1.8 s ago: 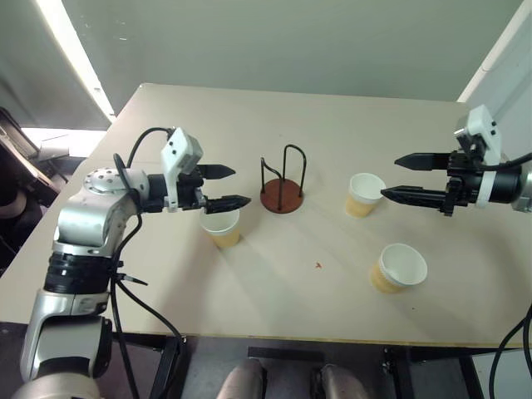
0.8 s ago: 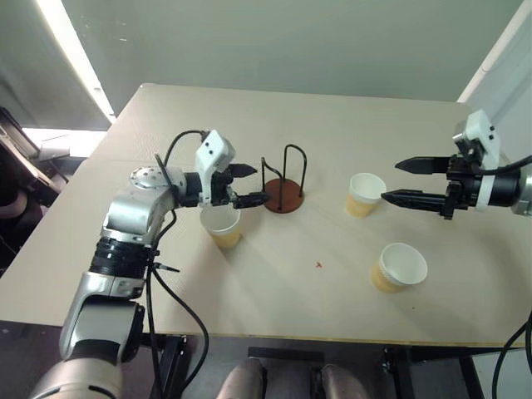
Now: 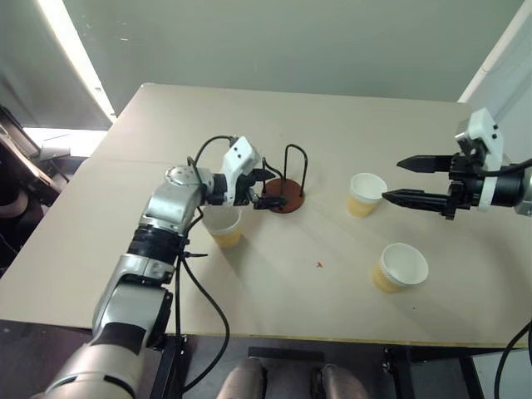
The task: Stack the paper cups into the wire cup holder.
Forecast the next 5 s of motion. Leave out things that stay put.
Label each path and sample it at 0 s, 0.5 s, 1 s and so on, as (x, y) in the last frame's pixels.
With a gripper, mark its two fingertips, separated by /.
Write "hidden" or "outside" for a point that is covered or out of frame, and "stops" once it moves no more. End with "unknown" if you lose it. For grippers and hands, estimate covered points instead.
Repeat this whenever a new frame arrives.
wire cup holder with wooden base: (283, 181) (283, 181) (298, 181) (316, 213) (329, 236) stops
yellow and white paper cup: (367, 195) (367, 195) (367, 195) (367, 195) (367, 195) (367, 195) (367, 195) (367, 195) (367, 195) (367, 193) (393, 143)
left gripper: (276, 175)/(288, 201) (283, 183)/(283, 188) (293, 184)/(294, 189) (309, 215)/(309, 221) (321, 240)/(318, 252) (315, 231)/(310, 261) (295, 201)/(290, 242) (271, 186)/(269, 226) (261, 183)/(261, 222) (262, 184)/(262, 223) (264, 192)/(262, 232)
right gripper: (396, 165)/(382, 195) (401, 163)/(385, 194) (401, 165)/(386, 196) (418, 169)/(404, 203) (427, 170)/(414, 206) (416, 163)/(403, 200) (396, 161)/(385, 197) (381, 169)/(376, 205) (369, 180)/(371, 215) (367, 193)/(366, 205) (401, 145)/(394, 155)

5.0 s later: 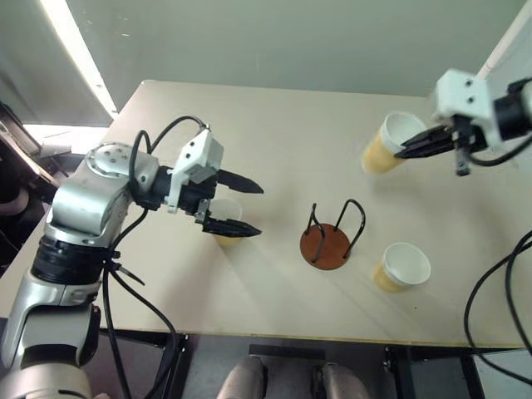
yellow and white paper cup: (393, 143) (337, 174) (348, 183) (340, 205) (325, 226) (322, 230) stops
yellow and white paper cup: (223, 223) (223, 223) (223, 223) (223, 223) (223, 223) (223, 223) (223, 223) (219, 222) (251, 198) (293, 168) (321, 168)
left gripper: (264, 192)/(262, 232) (263, 192)/(260, 232) (259, 194)/(256, 234) (258, 193)/(257, 234) (253, 187)/(255, 230) (227, 201)/(228, 235) (216, 217)/(215, 250) (217, 231)/(217, 246) (250, 213)/(252, 223) (291, 187)/(294, 197) (317, 187)/(320, 196)
right gripper: (401, 145)/(394, 155) (349, 179)/(344, 191) (358, 188)/(355, 200) (354, 205)/(358, 215) (342, 163)/(345, 187) (351, 163)/(353, 189) (354, 168)/(356, 195) (352, 170)/(355, 197) (363, 172)/(365, 198) (377, 174)/(378, 200) (392, 176)/(391, 202)

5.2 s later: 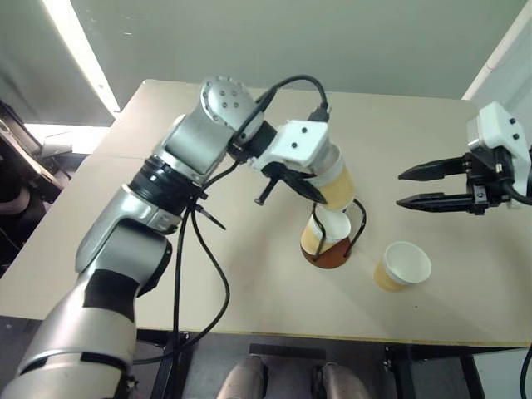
yellow and white paper cup: (328, 176) (323, 196) (331, 207) (336, 226) (333, 226) stops
yellow and white paper cup: (401, 267) (401, 267) (401, 267) (401, 267) (401, 267) (401, 267) (401, 267) (401, 267) (399, 236) (395, 184) (371, 176)
left gripper: (323, 194)/(327, 203) (319, 211)/(321, 221) (340, 202)/(322, 228) (357, 202)/(326, 234) (348, 180)/(319, 219) (282, 187)/(262, 230) (262, 184)/(251, 227) (260, 181)/(252, 225) (261, 179)/(253, 224) stops
right gripper: (398, 177)/(396, 203) (398, 181)/(396, 206) (402, 182)/(399, 207) (404, 182)/(401, 207) (407, 181)/(403, 205) (384, 219)/(383, 244) (400, 240)/(402, 280) (395, 261)/(400, 304) (395, 236)/(391, 272) (401, 189)/(385, 211) (383, 181)/(362, 201)

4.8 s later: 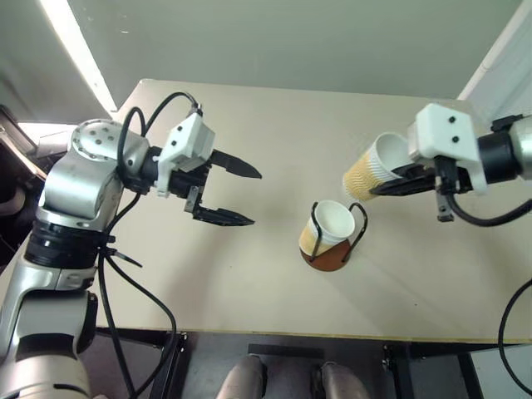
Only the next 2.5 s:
yellow and white paper cup: (379, 166) (359, 191) (342, 213) (334, 221) stops
left gripper: (262, 177)/(255, 222) (262, 176)/(255, 221) (262, 176)/(254, 221) (260, 174)/(253, 219) (256, 175)/(251, 220) (247, 178)/(245, 221)
right gripper: (391, 171)/(369, 192) (372, 195)/(352, 215) (350, 210)/(344, 232) (357, 185)/(356, 213) (393, 167)/(381, 190) (407, 169)/(391, 183)

